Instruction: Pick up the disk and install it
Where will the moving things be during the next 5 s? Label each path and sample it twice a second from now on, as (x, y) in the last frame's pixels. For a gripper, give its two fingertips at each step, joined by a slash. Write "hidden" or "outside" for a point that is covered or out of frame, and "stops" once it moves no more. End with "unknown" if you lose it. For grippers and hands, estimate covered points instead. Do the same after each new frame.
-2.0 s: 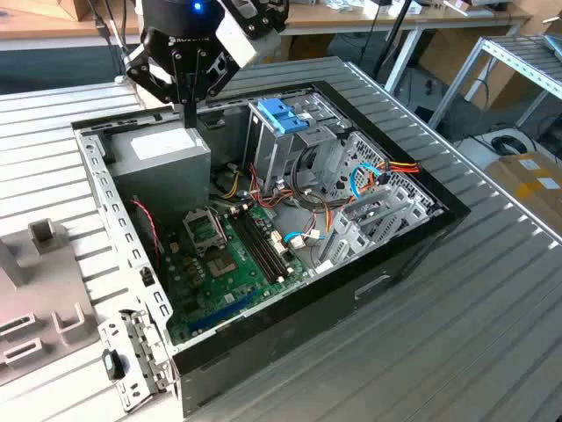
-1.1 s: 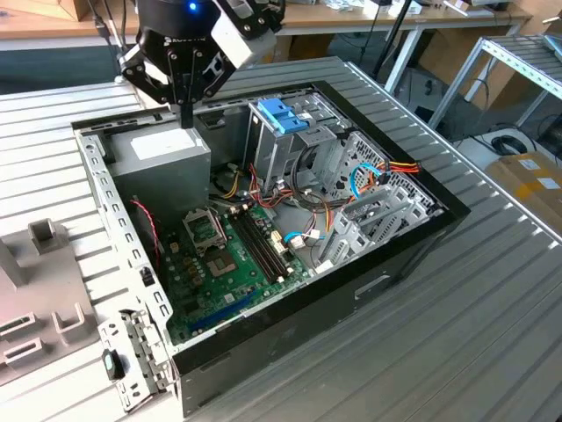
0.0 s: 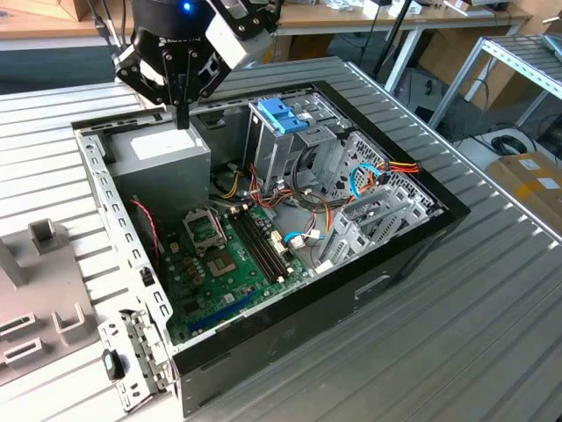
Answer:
black robot gripper: (180, 129)/(186, 128) (179, 129)/(185, 128) (178, 129)/(184, 128) (176, 130)/(182, 129) (175, 130)/(181, 129) (174, 130)/(180, 129) (173, 130)/(179, 130) (171, 131)/(178, 130) (170, 131)/(177, 130) stops

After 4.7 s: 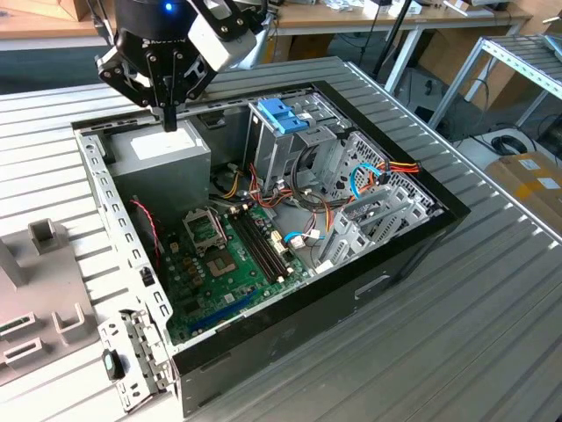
black robot gripper: (168, 131)/(174, 130) (166, 132)/(172, 131) (165, 132)/(171, 131) (163, 133)/(169, 132) (161, 133)/(167, 132) (159, 133)/(165, 132) (157, 133)/(163, 133) (155, 134)/(162, 133) (154, 134)/(160, 134) stops

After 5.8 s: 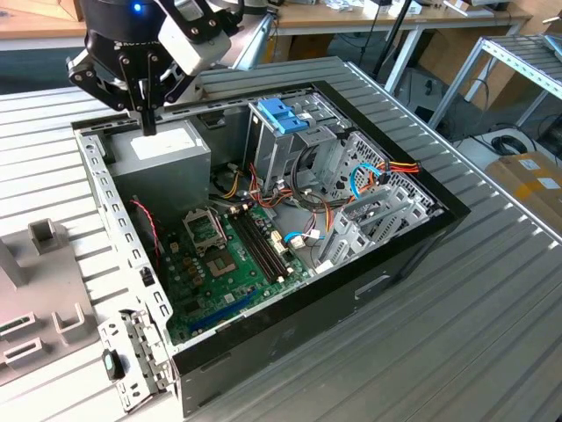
black robot gripper: (147, 135)/(153, 134) (145, 136)/(151, 135) (142, 136)/(148, 135) (140, 137)/(146, 136) (138, 138)/(144, 137) (135, 138)/(141, 137) (132, 139)/(138, 138) (129, 139)/(136, 139) (126, 140)/(133, 139) (124, 140)/(131, 140) (122, 141)/(128, 140)

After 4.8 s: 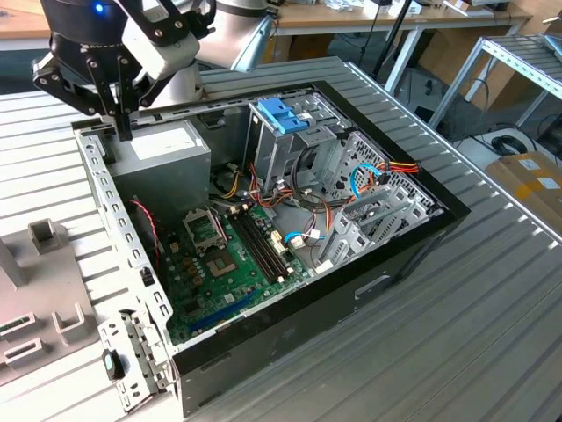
black robot gripper: (123, 141)/(129, 140) (120, 141)/(127, 140) (118, 142)/(125, 141) (117, 142)/(123, 141) (115, 142)/(121, 141) (112, 143)/(118, 142) (110, 144)/(116, 143) (108, 144)/(114, 143) (105, 145)/(111, 144) (102, 145)/(109, 144) (100, 146)/(107, 145)

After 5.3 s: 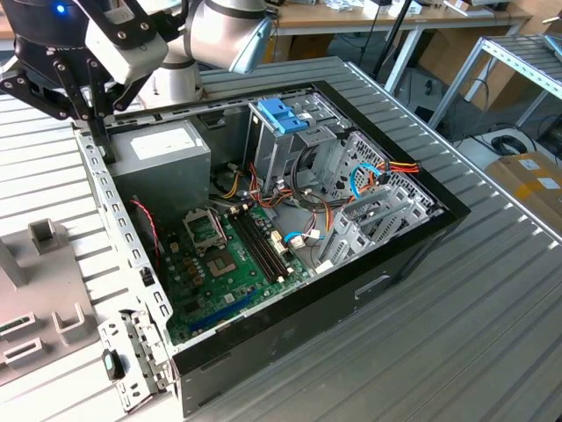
black robot gripper: (98, 146)/(105, 145) (96, 146)/(103, 145) (94, 147)/(101, 146) (91, 147)/(98, 146) (89, 148)/(96, 147) (87, 148)/(94, 147) (84, 148)/(91, 147) (82, 149)/(89, 148) (80, 149)/(87, 148) stops

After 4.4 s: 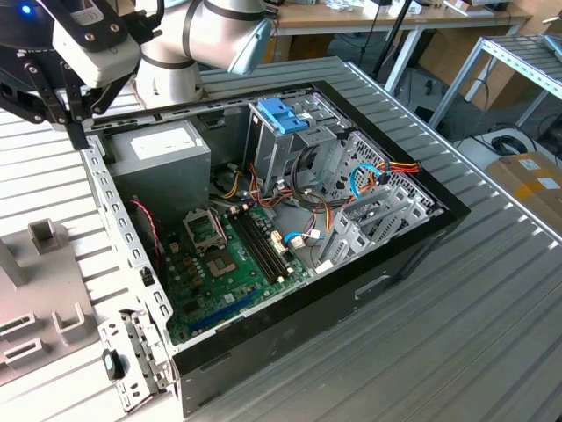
black robot gripper: (78, 149)/(85, 149) (76, 150)/(83, 149) (74, 151)/(81, 150) (73, 151)/(80, 150) (71, 151)/(78, 150) (69, 152)/(76, 151) (67, 153)/(74, 152) (65, 153)/(72, 152) (63, 153)/(70, 152) stops

